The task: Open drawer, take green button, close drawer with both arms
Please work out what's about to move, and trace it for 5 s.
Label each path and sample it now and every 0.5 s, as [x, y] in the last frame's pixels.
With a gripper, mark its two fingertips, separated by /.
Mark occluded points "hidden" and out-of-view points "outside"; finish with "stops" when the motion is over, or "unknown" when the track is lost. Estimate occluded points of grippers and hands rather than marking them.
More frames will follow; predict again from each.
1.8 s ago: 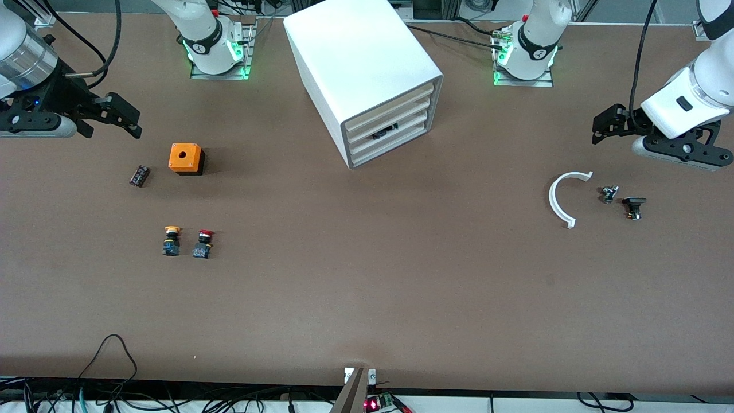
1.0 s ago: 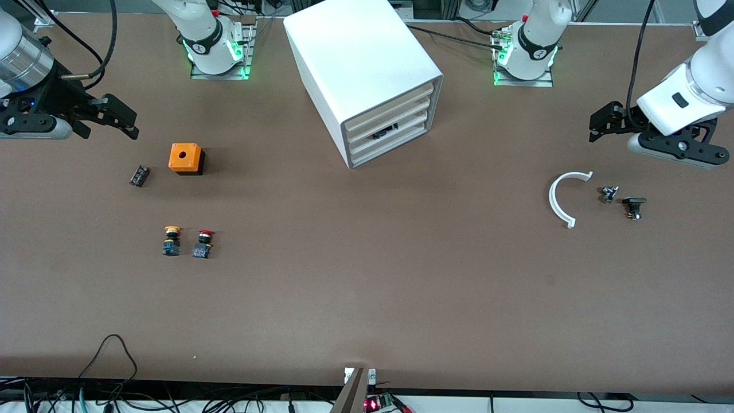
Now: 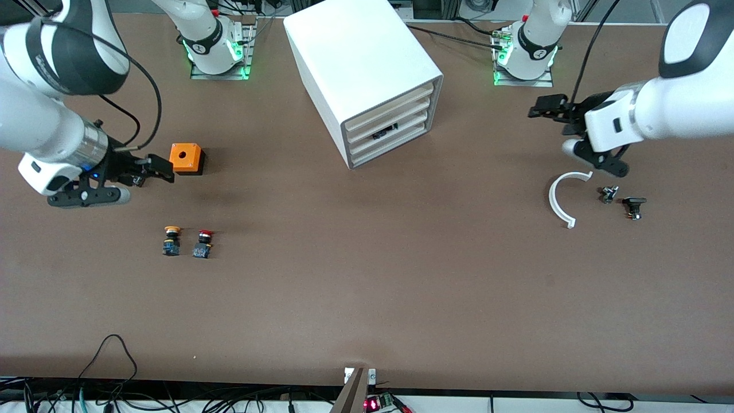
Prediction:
white drawer: [370, 103] [370, 103] [370, 103] [370, 103] [370, 103] [370, 103] [370, 103] [374, 110] [386, 130] [397, 148] [397, 148]
green push button: [385, 131] [385, 131] [385, 131] [385, 131] [385, 131] [385, 131] [385, 131] [389, 138] [401, 158] [412, 176] [412, 176]
robot's left gripper: [532, 113]/[564, 129] [484, 142]/[502, 160] [459, 147]/[469, 165] [438, 142]/[445, 161] [421, 135]/[425, 151] [408, 126]/[410, 137] [407, 122]/[408, 129] [406, 124]/[407, 126] [426, 156]/[426, 159] [436, 169]/[438, 178] [466, 168]/[476, 185]
robot's right gripper: [132, 182]/[170, 179] [151, 216]/[188, 212] [191, 213]/[227, 216] [241, 190]/[272, 206] [269, 180]/[299, 198] [265, 182]/[295, 201] [265, 182]/[295, 201] [265, 182]/[295, 201] [265, 183]/[294, 202] [281, 176]/[311, 194] [356, 157]/[382, 179]

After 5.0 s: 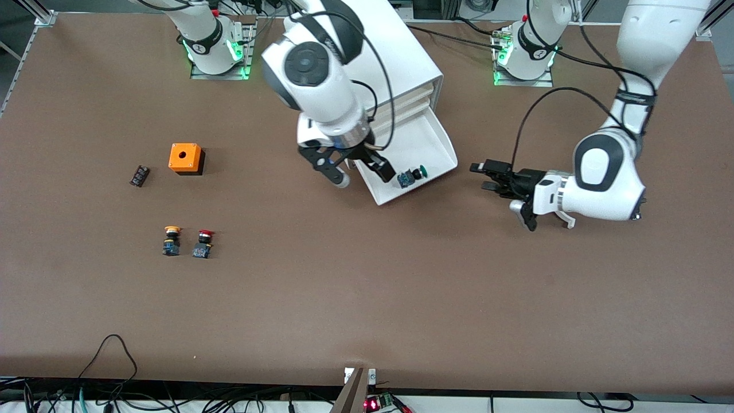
green push button: [412, 176] [412, 176] [412, 176] [412, 176] [409, 179] [376, 197] [306, 228] [271, 241] [256, 244] [241, 248] [238, 249]
robot's left gripper: [471, 168]/[481, 184] [525, 169]/[552, 182] [567, 172]/[607, 184] [582, 178]/[624, 190] [580, 179]/[623, 190] [561, 188]/[602, 187] [504, 211]/[539, 200] [453, 219]/[482, 204] [430, 213]/[457, 198] [416, 200]/[442, 186] [402, 186]/[430, 174]
robot's right gripper: [360, 157]/[386, 178] [386, 159]/[407, 182] [400, 164]/[418, 186] [404, 169]/[418, 184] [406, 173]/[414, 182] [383, 191]/[393, 199] [296, 230]/[310, 232] [239, 251]/[252, 249] [230, 251]/[242, 248] [219, 256]/[242, 251] [174, 259]/[209, 252]

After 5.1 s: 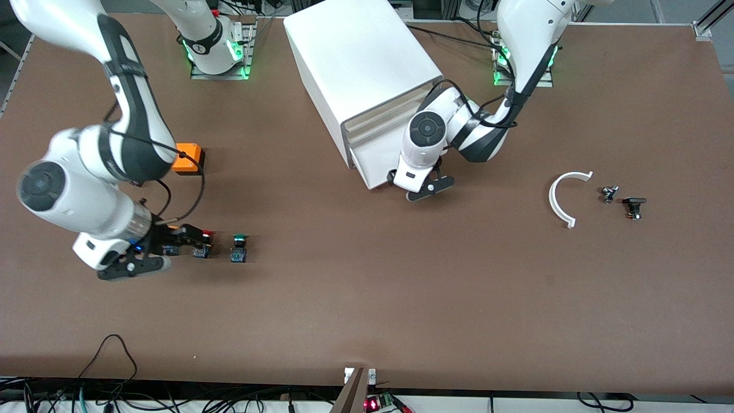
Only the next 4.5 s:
white drawer: [388, 132] [377, 115] [372, 105] stops
robot's left gripper: [398, 182]/[426, 171] [387, 165]/[414, 154] [379, 155]/[405, 143] [377, 152]/[403, 141] [374, 149]/[400, 137] [388, 148]/[417, 135] [444, 159]/[481, 152] [519, 168]/[563, 171] [566, 162]/[612, 170] [603, 151]/[650, 159]
robot's right gripper: [163, 252]/[199, 245] [112, 196]/[156, 191] [96, 170]/[143, 164] [95, 158]/[141, 156] [95, 158]/[141, 156] [87, 157]/[133, 159] stops

